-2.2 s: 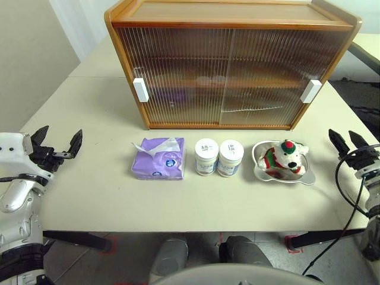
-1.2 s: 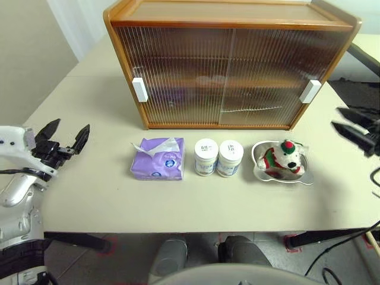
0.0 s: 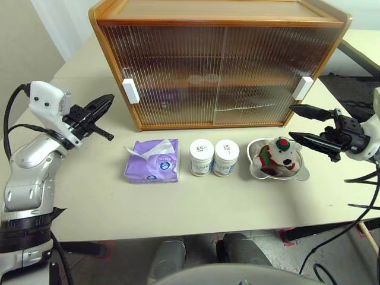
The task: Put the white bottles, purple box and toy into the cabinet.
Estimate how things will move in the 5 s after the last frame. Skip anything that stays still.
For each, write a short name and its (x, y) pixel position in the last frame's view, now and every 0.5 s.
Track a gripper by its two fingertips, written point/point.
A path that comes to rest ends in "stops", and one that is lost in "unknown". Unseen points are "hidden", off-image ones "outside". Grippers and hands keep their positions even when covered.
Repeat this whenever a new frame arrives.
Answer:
ribbed glass sliding door: (170, 75) (171, 75) (172, 74) (173, 74) (178, 74) (185, 74) (201, 74) (215, 75) (229, 75) (244, 75) (257, 75)
left gripper: (112, 95)/(114, 96) (116, 93)/(119, 95) (119, 92)/(121, 93) (121, 90)/(123, 91) (131, 89)/(133, 90) (138, 88)/(140, 89) (153, 89)/(155, 90) (166, 89)/(168, 91) (178, 86)/(179, 88) (192, 86)/(193, 88) (203, 85)/(204, 87)
right gripper: (289, 133)/(289, 107) (285, 133)/(285, 106) (284, 133)/(284, 106) (284, 134)/(283, 106) (288, 136)/(287, 108) (290, 136)/(288, 109) (291, 137)/(290, 110) (290, 139)/(288, 110) (289, 140)/(285, 111) (287, 141)/(281, 110) (284, 140)/(279, 109)

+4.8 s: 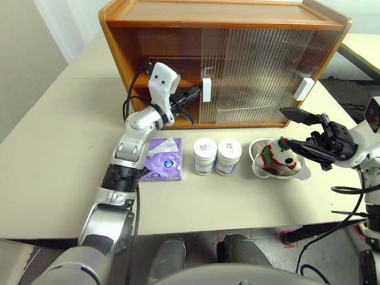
ribbed glass sliding door: (254, 75) (262, 75) (267, 75) (263, 75) (266, 75) (261, 74) stops
purple tissue pack: (156, 160) (156, 160) (157, 160) (154, 162) (154, 162) (152, 161) (151, 162) (152, 163) (154, 161) (148, 158) (140, 163)
left gripper: (200, 86)/(201, 88) (207, 84)/(209, 86) (212, 83)/(213, 85) (192, 85)/(204, 96) (131, 124)/(151, 144) (128, 159)/(144, 183) (114, 167)/(133, 179) (121, 165)/(138, 166) (135, 162)/(139, 159) (130, 142)/(131, 138) (124, 108)/(126, 106)
right gripper: (286, 141)/(280, 109) (282, 139)/(278, 108) (281, 137)/(276, 107) (275, 140)/(270, 107) (273, 138)/(266, 106) (274, 140)/(268, 109) (276, 140)/(269, 109) (276, 140)/(269, 110) (275, 139)/(268, 108) (268, 135)/(264, 105) (268, 135)/(263, 106)

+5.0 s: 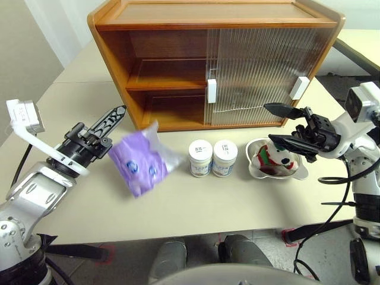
ribbed glass sliding door: (259, 75) (255, 75) (255, 73) (251, 72) (249, 71) (247, 71) (248, 73) (249, 73) (252, 73) (254, 73) (255, 73)
purple tissue pack: (140, 163) (116, 184) (115, 185) (111, 186) (115, 185) (125, 167) (130, 128) (134, 93) (139, 66) (147, 56) (155, 56)
white bottle: (200, 158) (197, 159) (196, 159) (193, 159) (191, 158) (191, 157) (192, 156) (194, 156) (195, 155) stops
left gripper: (124, 108)/(126, 106) (113, 145)/(118, 140) (65, 160)/(87, 167) (82, 173)/(102, 184) (97, 182)/(102, 185) (102, 170)/(105, 170) (110, 139)/(113, 138) (117, 107)/(119, 106) (126, 84)/(127, 81) (138, 72)/(139, 70) (142, 63)/(144, 58)
right gripper: (268, 135)/(263, 106) (271, 138)/(265, 107) (263, 137)/(259, 106) (262, 139)/(258, 109) (261, 137)/(258, 108) (263, 138)/(259, 109) (266, 143)/(261, 113) (266, 144)/(261, 113) (264, 144)/(258, 113) (262, 145)/(257, 111) (263, 148)/(257, 114)

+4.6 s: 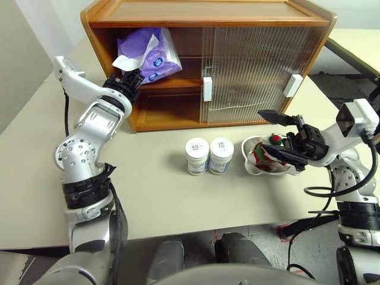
purple tissue pack: (148, 55) (156, 57) (164, 59) (167, 58) (164, 57) (163, 56) (164, 54) (165, 54) (162, 53) stops
left gripper: (140, 69)/(141, 67) (142, 61)/(145, 56) (145, 62)/(149, 56) (147, 92)/(152, 93) (151, 78)/(153, 78) (156, 68)/(159, 68) (159, 71)/(163, 74) (160, 108)/(172, 126) (169, 135)/(179, 159) (185, 143)/(191, 169) (196, 148)/(202, 173)
right gripper: (262, 145)/(257, 112) (263, 148)/(257, 115) (263, 151)/(258, 117) (263, 150)/(257, 117) (261, 151)/(255, 118) (259, 151)/(254, 118) (258, 149)/(254, 116) (260, 151)/(254, 117) (263, 153)/(256, 119) (265, 154)/(257, 120) (265, 156)/(258, 122)

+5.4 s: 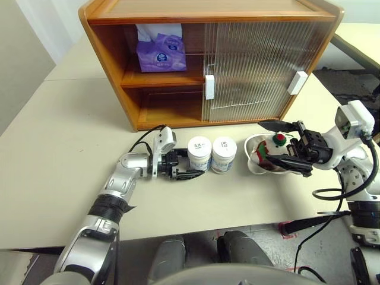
purple tissue pack: (161, 53) (158, 53) (162, 52) (165, 52) (166, 52) (167, 52) stops
white bottle: (199, 155) (191, 148) (162, 121) (162, 109) (164, 100) stops
left gripper: (201, 152)/(205, 172) (191, 147)/(198, 164) (158, 123)/(175, 132) (156, 112)/(175, 118) (156, 104)/(175, 108) (156, 106)/(175, 110) (156, 104)/(178, 108) (151, 112)/(173, 116) (150, 110)/(166, 112) (151, 109)/(159, 110) (151, 106)/(154, 106)
right gripper: (265, 156)/(258, 123) (265, 156)/(258, 122) (262, 153)/(256, 119) (259, 151)/(253, 118) (258, 150)/(251, 117) (256, 150)/(250, 116) (257, 150)/(251, 118) stops

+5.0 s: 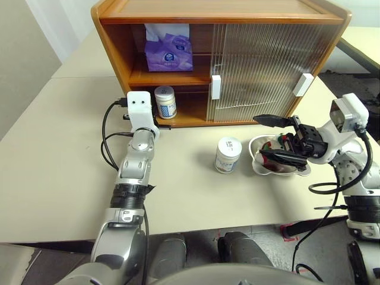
ribbed glass sliding door: (264, 71) (264, 71) (264, 71) (264, 71) (263, 71) (261, 71) (260, 71) (259, 71) (255, 71) (253, 71) (251, 71)
purple tissue pack: (169, 52) (169, 52) (169, 52) (170, 52) (170, 52) (168, 52) (167, 53) (165, 53) (162, 54) (161, 55) (158, 56)
white bottle: (166, 102) (166, 102) (167, 102) (171, 101) (177, 100) (184, 99) (189, 99) (193, 98) (191, 99) (189, 99) (188, 100)
left gripper: (151, 105)/(154, 105) (151, 104)/(154, 104) (155, 103)/(158, 103) (158, 104)/(161, 104) (165, 102)/(168, 102) (171, 101)/(175, 101) (175, 101)/(179, 102) (178, 102)/(182, 104) (188, 125)/(195, 138) (203, 147)/(211, 170) (217, 148)/(226, 172)
right gripper: (259, 150)/(252, 118) (258, 150)/(252, 117) (259, 151)/(253, 117) (260, 151)/(253, 118) (261, 153)/(254, 119) (261, 154)/(255, 120) (262, 153)/(255, 119) (262, 151)/(256, 118) (261, 147)/(258, 116) stops

